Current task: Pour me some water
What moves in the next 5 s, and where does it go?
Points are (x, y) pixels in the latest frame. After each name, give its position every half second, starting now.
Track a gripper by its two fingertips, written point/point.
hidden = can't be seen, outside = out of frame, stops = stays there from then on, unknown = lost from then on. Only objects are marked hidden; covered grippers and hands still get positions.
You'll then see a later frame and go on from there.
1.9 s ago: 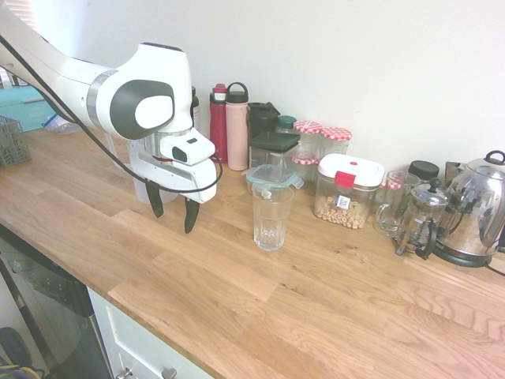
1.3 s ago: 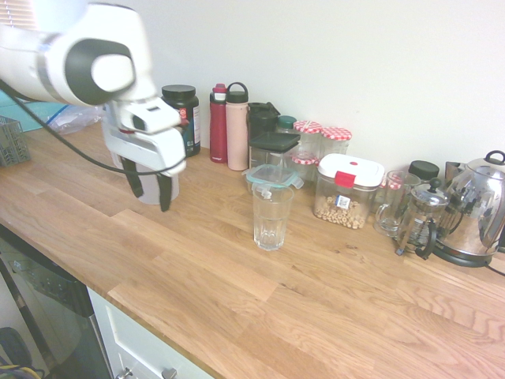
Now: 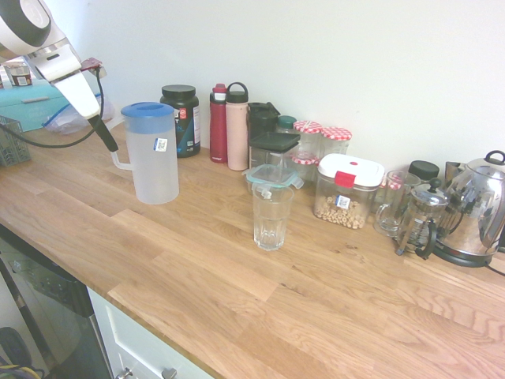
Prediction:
translucent pitcher with blue lid: (150, 152) (150, 152) (151, 152) (154, 152) (157, 151) (159, 151) (152, 150) (151, 158) (190, 186) (253, 212) (287, 219)
gripper: (115, 142)/(106, 132) (128, 140)/(119, 131) (130, 140)/(122, 132) (130, 139)/(126, 135) (131, 139)/(130, 138) (133, 137)/(132, 136) (135, 128)/(132, 127) (136, 148)/(131, 147) (187, 173)/(181, 172) (279, 200)/(273, 201) (308, 191)/(303, 192)

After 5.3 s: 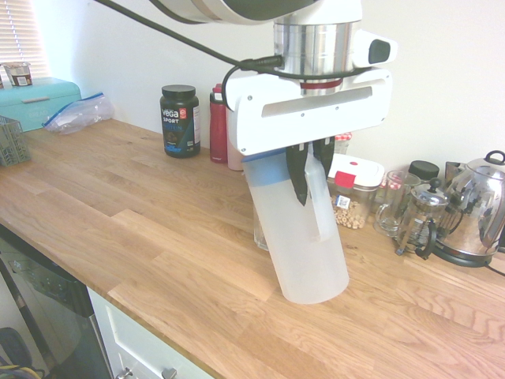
translucent pitcher with blue lid: (295, 223) (307, 227) (324, 236) (329, 231) (326, 228) (322, 223) (295, 205) (248, 176) (201, 147) (146, 135) (149, 141)
gripper: (311, 193)/(306, 195) (319, 191)/(314, 193) (329, 200)/(324, 202) (329, 188)/(325, 190) (326, 182)/(321, 185) (326, 186)/(321, 188) (294, 174)/(288, 175) (242, 176)/(236, 175) (176, 143)/(172, 143) (117, 128)/(113, 128) (127, 135)/(124, 134)

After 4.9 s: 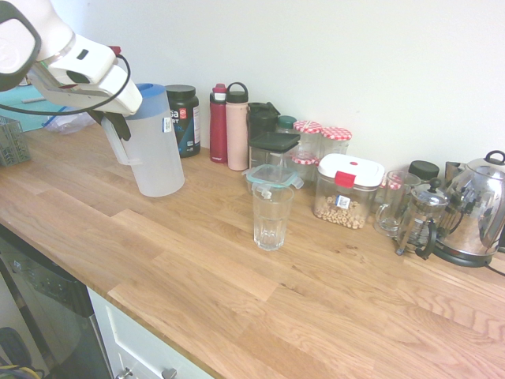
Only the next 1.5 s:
translucent pitcher with blue lid: (149, 140) (150, 146) stops

